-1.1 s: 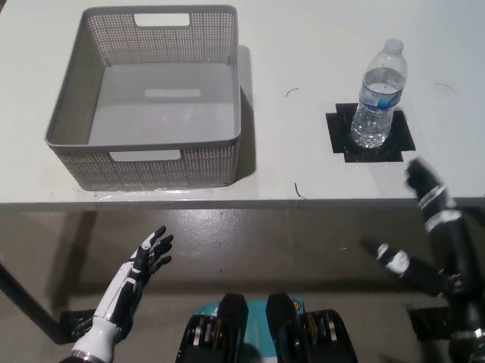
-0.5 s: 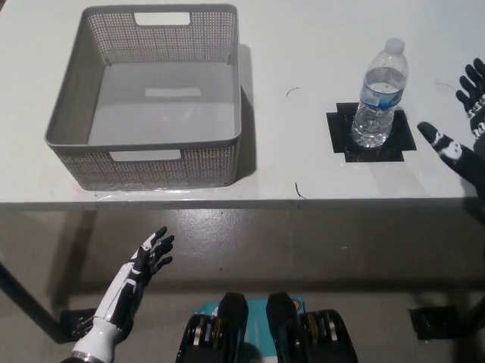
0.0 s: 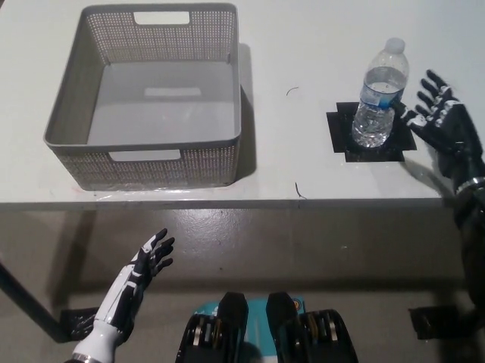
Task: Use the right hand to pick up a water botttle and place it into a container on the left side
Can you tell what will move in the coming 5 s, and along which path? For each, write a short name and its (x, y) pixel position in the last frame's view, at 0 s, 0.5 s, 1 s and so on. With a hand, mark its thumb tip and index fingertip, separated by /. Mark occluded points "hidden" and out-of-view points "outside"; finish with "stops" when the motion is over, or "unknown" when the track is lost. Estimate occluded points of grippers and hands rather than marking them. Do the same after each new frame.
clear water bottle with blue label: (380, 96) (361, 95) (334, 86) (313, 67) (221, 1) (162, 11) (193, 49) (212, 81) stops
left robot hand: (142, 250)/(165, 230) (142, 250)/(166, 231) (142, 252)/(167, 232) (143, 252)/(168, 232) (144, 251)/(169, 232) (147, 249)/(172, 229) (151, 245)/(177, 225) (154, 247)/(180, 227) (154, 248)/(180, 229) (152, 249)/(178, 230) (147, 246)/(173, 227)
right robot hand: (394, 104)/(429, 72) (348, 101)/(378, 82) (323, 77)/(350, 70) (321, 70)/(349, 64) outside outside (160, 30)/(199, 1) (149, 48)/(197, 0) outside (355, 154)/(415, 96) (365, 227)/(417, 172)

